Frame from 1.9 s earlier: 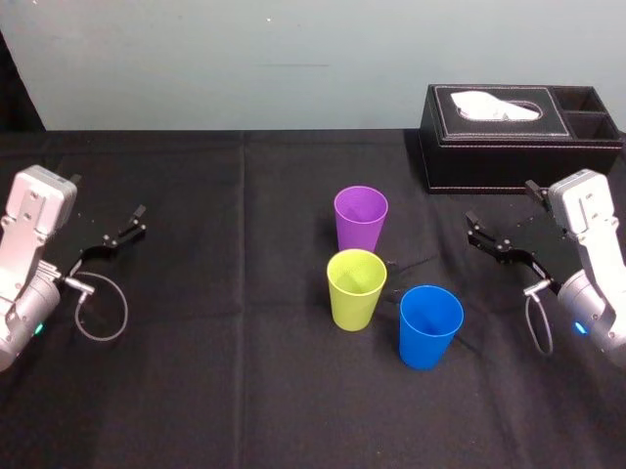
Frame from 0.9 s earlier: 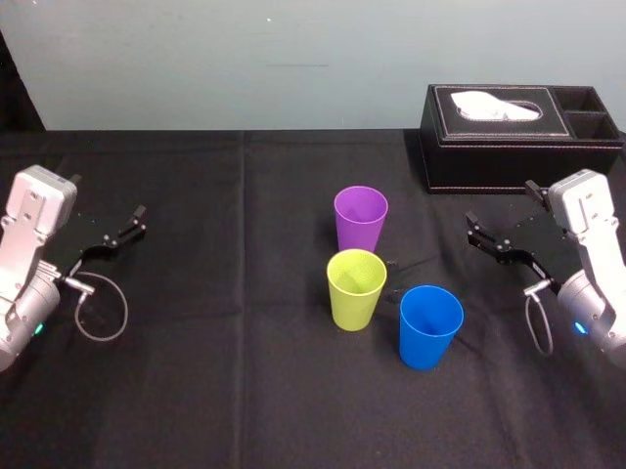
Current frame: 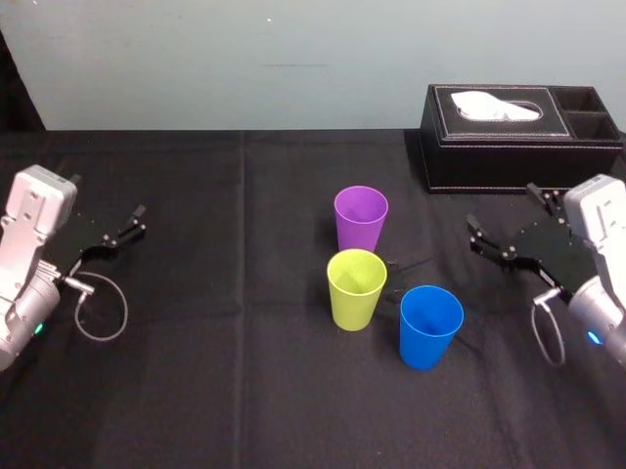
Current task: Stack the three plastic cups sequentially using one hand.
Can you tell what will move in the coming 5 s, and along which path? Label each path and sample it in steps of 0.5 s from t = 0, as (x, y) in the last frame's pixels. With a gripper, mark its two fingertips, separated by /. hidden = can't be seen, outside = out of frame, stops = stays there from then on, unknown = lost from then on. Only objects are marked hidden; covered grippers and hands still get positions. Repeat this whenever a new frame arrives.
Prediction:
robot's right gripper: (471, 220)/(526, 190) (498, 283)/(546, 248) (484, 345)/(518, 296) (465, 376)/(493, 322) (445, 380)/(473, 327) (433, 376)/(462, 324) (430, 369)/(460, 320) (422, 362)/(453, 313) (415, 359)/(447, 312) (419, 351)/(453, 306) (415, 342)/(449, 299)

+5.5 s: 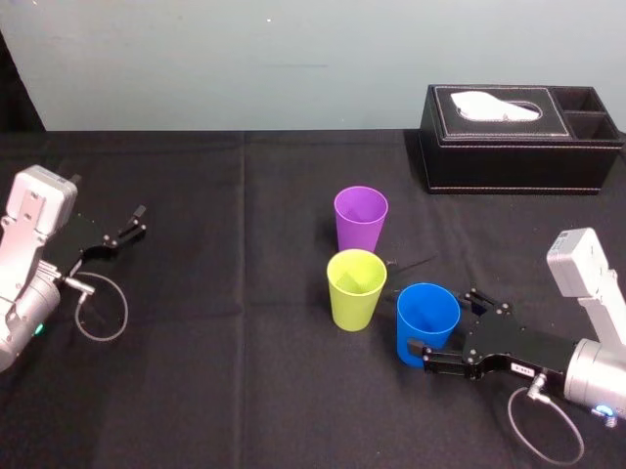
blue plastic cup: (426, 323) (427, 323) (430, 314) (443, 275) (440, 229) (419, 197) (394, 177) (381, 177) (371, 182) (366, 192) (365, 198)
robot's right gripper: (407, 342)/(440, 299) (406, 342)/(439, 300) (410, 335)/(434, 304) (425, 291)/(452, 261) (422, 238)/(450, 210) (398, 207)/(427, 182) (373, 182)/(403, 159) (358, 185)/(387, 162) (353, 192)/(381, 169) (349, 202)/(377, 179) (347, 204)/(381, 177)

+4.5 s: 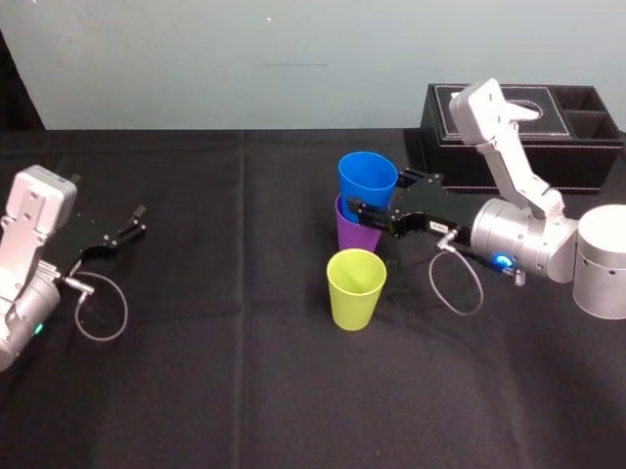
blue plastic cup: (366, 192) (365, 198) (364, 205) (362, 211) (361, 217) stops
robot's right gripper: (349, 202)/(377, 179) (347, 204)/(381, 177) (345, 207)/(384, 175) (367, 204)/(407, 170) (408, 283)/(440, 239) (411, 319)/(441, 271) (392, 329)/(420, 283) (370, 328)/(398, 284) (354, 324)/(382, 280) (342, 317)/(370, 274) (330, 314)/(360, 270)

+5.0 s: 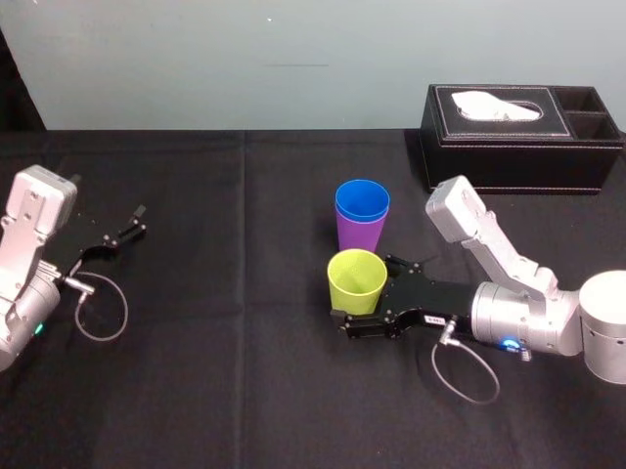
lime green plastic cup: (356, 288) (356, 288) (354, 288) (354, 278) (359, 229) (363, 180) (367, 152) (369, 162) (369, 174) (368, 184) (363, 201)
robot's right gripper: (330, 314)/(360, 270) (326, 314)/(355, 270) (328, 308)/(352, 274) (331, 298)/(353, 267) (329, 224)/(354, 196) (335, 169)/(361, 144) (340, 165)/(366, 141) (343, 173)/(369, 150) (344, 184)/(370, 161) (343, 198)/(367, 176) (339, 201)/(372, 173)

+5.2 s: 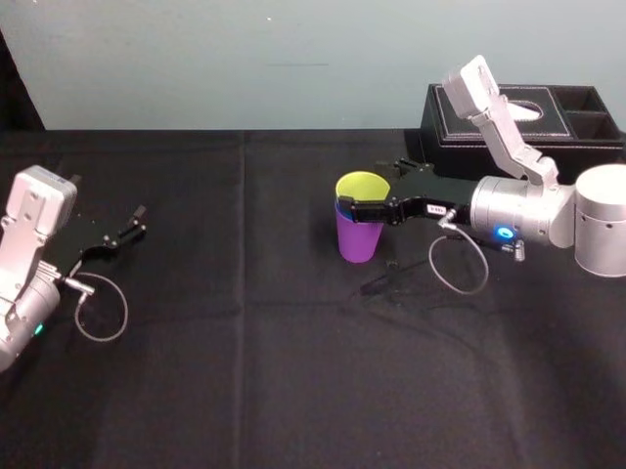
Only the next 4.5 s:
robot's right gripper: (339, 201)/(373, 171) (387, 185)/(429, 157) (440, 185)/(496, 170) (442, 193)/(499, 180) stops

